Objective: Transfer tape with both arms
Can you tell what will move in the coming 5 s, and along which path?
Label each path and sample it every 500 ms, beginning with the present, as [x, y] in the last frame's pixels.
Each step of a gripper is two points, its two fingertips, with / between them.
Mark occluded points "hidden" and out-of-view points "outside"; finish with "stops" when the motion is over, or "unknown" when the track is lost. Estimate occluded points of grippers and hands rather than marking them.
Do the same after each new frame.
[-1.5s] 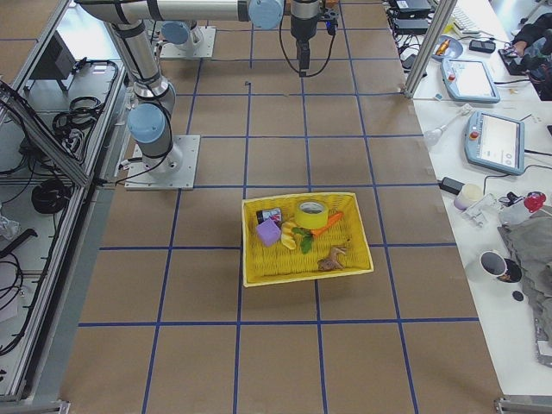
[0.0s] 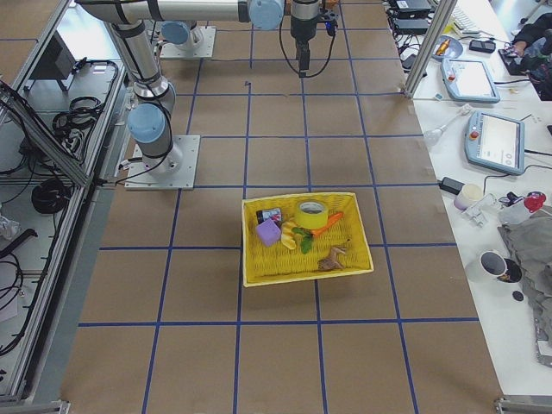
robot's right gripper: [300, 60]/[302, 77] [300, 61]/[302, 77] [300, 61]/[302, 77] [300, 61]/[302, 77] [300, 61]/[302, 77] [299, 61]/[302, 78] [302, 65]/[304, 81] [315, 111]/[319, 129] [316, 182]/[322, 205] [305, 217]/[306, 238] [303, 216]/[302, 237]

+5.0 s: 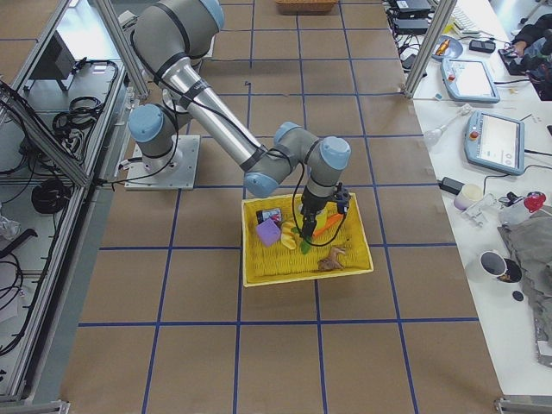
yellow tape roll: [311, 213] [312, 215] [312, 218] [316, 200] [324, 159] [332, 119] [325, 92] [294, 85] [282, 86] [270, 86] [266, 88]
robot's right gripper: [303, 215]/[303, 237] [306, 215]/[305, 235] [306, 218]/[304, 237] [305, 224]/[304, 229] [320, 196]/[320, 201] [335, 133]/[335, 137] [327, 89]/[326, 92] [292, 90]/[291, 93] [274, 90]/[273, 93] [266, 90]/[264, 93] [263, 92]/[261, 95]

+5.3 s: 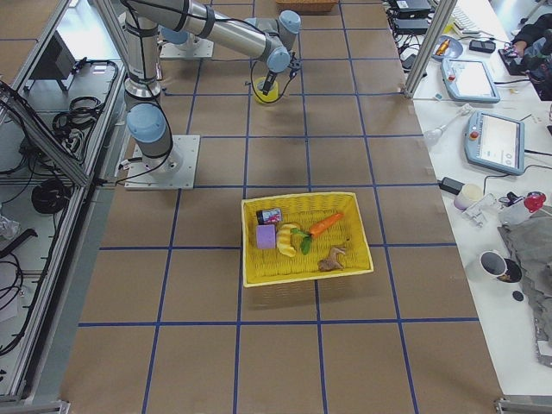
yellow tape roll: [265, 90] [265, 90] [265, 90] [265, 90] [265, 90] [265, 90] [275, 76] [285, 62] [293, 45] hidden hidden
robot's left gripper: outside outside [295, 26]/[297, 37] [280, 60]/[280, 72] [270, 71]/[269, 83] [268, 78]/[267, 87] [270, 81]/[270, 83] [285, 58]/[285, 61] [299, 18]/[300, 20] outside outside
robot's right gripper: [270, 85]/[265, 94] [298, 73]/[292, 86] [322, 78]/[317, 93] [321, 81]/[315, 96] [315, 66]/[313, 83] [307, 57]/[308, 74] [304, 54]/[306, 71] stops

